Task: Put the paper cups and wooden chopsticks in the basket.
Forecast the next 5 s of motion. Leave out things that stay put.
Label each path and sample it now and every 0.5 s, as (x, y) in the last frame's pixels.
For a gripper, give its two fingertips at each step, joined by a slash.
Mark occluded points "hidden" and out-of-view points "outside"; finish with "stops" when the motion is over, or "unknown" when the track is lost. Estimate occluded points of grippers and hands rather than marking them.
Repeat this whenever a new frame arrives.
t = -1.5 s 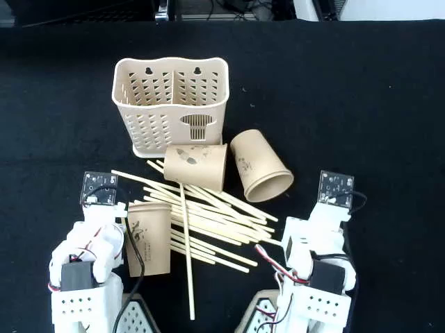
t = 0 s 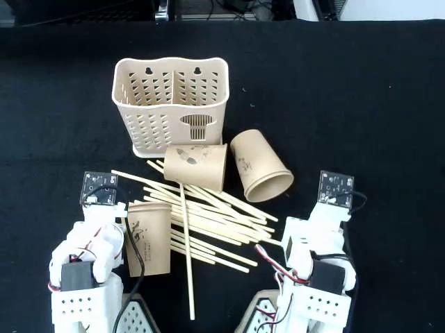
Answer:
right gripper: (309, 223)/(315, 225) (309, 223)/(315, 225) (309, 223)/(315, 225) (294, 222)/(300, 223) (272, 217)/(278, 215) (274, 196)/(292, 182) (282, 180)/(310, 154) (281, 180)/(310, 157) (280, 179)/(309, 159) (279, 178)/(301, 163) (277, 177)/(290, 168)

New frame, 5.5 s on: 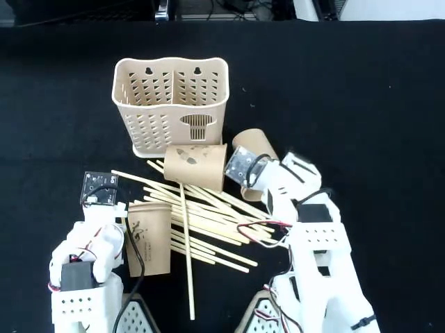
brown paper cup: (259, 165) (251, 181) (291, 170) (326, 156) (344, 149) (350, 147) (347, 150) (335, 179) (317, 186) (315, 183) (316, 181)
brown paper cup: (195, 166) (175, 167) stops
right gripper: (275, 175)/(284, 169) (267, 187)/(274, 182) (309, 170)/(316, 165) (346, 152)/(353, 150) (364, 143)/(371, 143) (367, 141)/(374, 141) (367, 142)/(374, 142) (355, 171)/(362, 171) (336, 182)/(344, 182) (332, 173)/(346, 174) (316, 163)/(333, 161)

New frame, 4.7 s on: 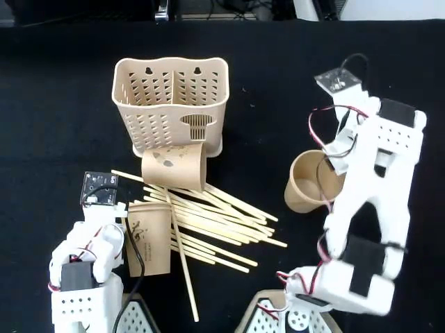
brown paper cup: (175, 167) (175, 167) (175, 167) (175, 167) (172, 166) (173, 167) (177, 170) (204, 166) (292, 133) (338, 142) (340, 157)
right gripper: (332, 169)/(348, 170) (306, 159)/(324, 155) (263, 157)/(280, 147) (195, 167)/(207, 148) (190, 162)/(201, 142) (191, 154)/(196, 145) (195, 157)/(200, 148) (226, 154)/(231, 146) (313, 127)/(317, 129) (355, 141)/(358, 148) (357, 155)/(360, 162)

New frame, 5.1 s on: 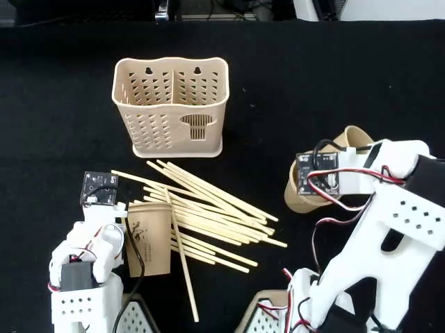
brown paper cup: (339, 159) (339, 157) (330, 165) (322, 173) (317, 178) stops
brown paper cup: (147, 239) (147, 239) (147, 239) (147, 239) (147, 239) (147, 239) (147, 239) (147, 239) (143, 240) (138, 241) (138, 241)
left gripper: (111, 223)/(117, 223) (111, 223)/(117, 223) (111, 223)/(117, 223) (111, 223)/(117, 223) (111, 223)/(117, 223) (111, 223)/(117, 223) (106, 224)/(112, 224) (80, 232)/(86, 231) (65, 237)/(71, 236) (68, 233)/(74, 233) (81, 217)/(87, 217)
right gripper: (355, 156)/(358, 164) (355, 154)/(357, 162) (349, 156)/(352, 163) (343, 158)/(346, 164) (338, 155)/(344, 153) (311, 149)/(327, 132) (223, 168)/(240, 148) (171, 196)/(183, 173) (150, 213)/(157, 190) (144, 222)/(147, 200) (152, 228)/(158, 207)

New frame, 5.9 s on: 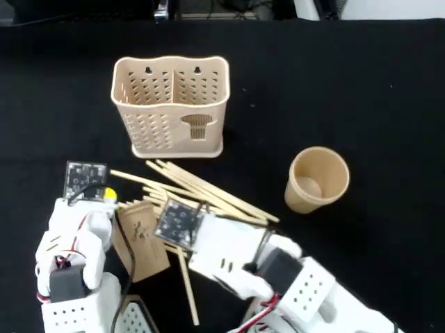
brown paper cup: (138, 241) (138, 245) (138, 249) (139, 251) (140, 248) (141, 238) (144, 203) (146, 175) stops
wooden chopstick: (181, 257) (175, 260) (170, 262) (166, 263) (167, 263) (171, 262) (183, 258) (189, 257) (175, 262) stops
left gripper: (105, 189)/(111, 189) (106, 189)/(113, 192) (108, 190)/(116, 195) (108, 191)/(116, 197) (105, 191)/(111, 194) (104, 194)/(108, 194) (112, 204)/(117, 205) (117, 206)/(123, 206) (109, 177)/(114, 177) (107, 162)/(112, 162) (104, 146)/(110, 147)
right gripper: (168, 238)/(177, 219) (165, 249)/(173, 229) (163, 260)/(170, 240) (161, 269)/(167, 249) (159, 270)/(165, 252) (159, 266)/(164, 250) (164, 239)/(170, 228) (168, 217)/(173, 210) (166, 213)/(171, 207) stops

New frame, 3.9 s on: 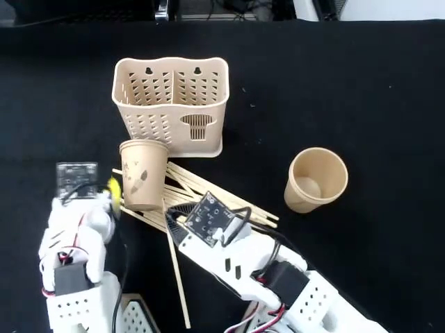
brown paper cup: (145, 175) (145, 175) (145, 175) (146, 175) (154, 176) (159, 177) (167, 177) (165, 177) (163, 177) (165, 179) (170, 186)
wooden chopstick: (175, 262) (175, 262) (175, 262) (176, 262) (179, 262) (183, 262) (188, 262) (189, 262) (189, 262) (191, 262) (198, 263)
left gripper: (110, 180)/(115, 180) (107, 165)/(112, 165) (105, 149)/(110, 150) (107, 140)/(112, 140) (123, 153)/(129, 153) (129, 172)/(134, 172) (142, 179)/(148, 178) (137, 180)/(143, 179) (132, 181)/(138, 180) (144, 197)/(150, 197) (143, 209)/(149, 209)
right gripper: (166, 213)/(171, 207) (166, 213)/(171, 207) (165, 213)/(170, 207) (166, 213)/(170, 207) (174, 203)/(178, 198) (192, 178)/(197, 174) (191, 180)/(196, 175) (188, 179)/(194, 173) (184, 178)/(192, 171) (175, 188)/(184, 181) (168, 200)/(177, 191)

